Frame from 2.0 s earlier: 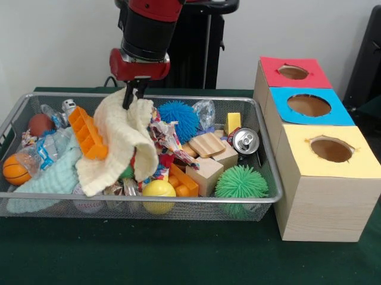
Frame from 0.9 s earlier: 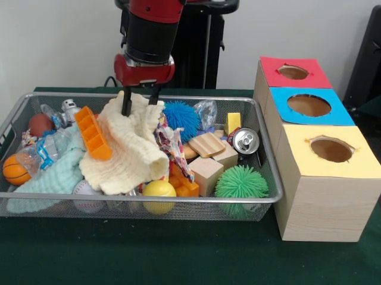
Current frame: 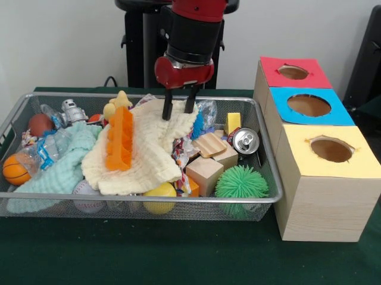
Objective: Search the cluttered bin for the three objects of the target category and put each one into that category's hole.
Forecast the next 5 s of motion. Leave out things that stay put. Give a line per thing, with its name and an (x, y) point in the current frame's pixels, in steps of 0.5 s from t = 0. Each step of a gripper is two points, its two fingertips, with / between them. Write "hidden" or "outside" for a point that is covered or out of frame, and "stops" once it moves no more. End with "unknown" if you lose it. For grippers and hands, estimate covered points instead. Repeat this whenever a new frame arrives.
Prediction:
gripper: (185, 114)/(170, 118) (202, 107)/(187, 110) (224, 103)/(209, 107) (233, 109)/(220, 114) (230, 117)/(216, 123) (225, 119)/(210, 124) (230, 128)/(216, 134) (242, 140)/(228, 145) (232, 142)/(218, 148) (224, 143)/(210, 148) (213, 144)/(202, 149)

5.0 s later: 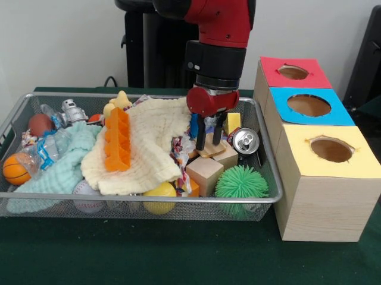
colorful crumpled wrapper: (180, 160) (176, 158) (173, 157) (176, 159) stops
gripper: (212, 144)/(201, 148) (196, 141)/(185, 144) (195, 141)/(181, 144) (214, 141)/(199, 144) (231, 142)/(220, 145) (244, 146)/(234, 148) (244, 142)/(233, 144) (240, 138)/(230, 139) (239, 131)/(231, 131) (233, 128)/(226, 127) (219, 131)/(213, 131)

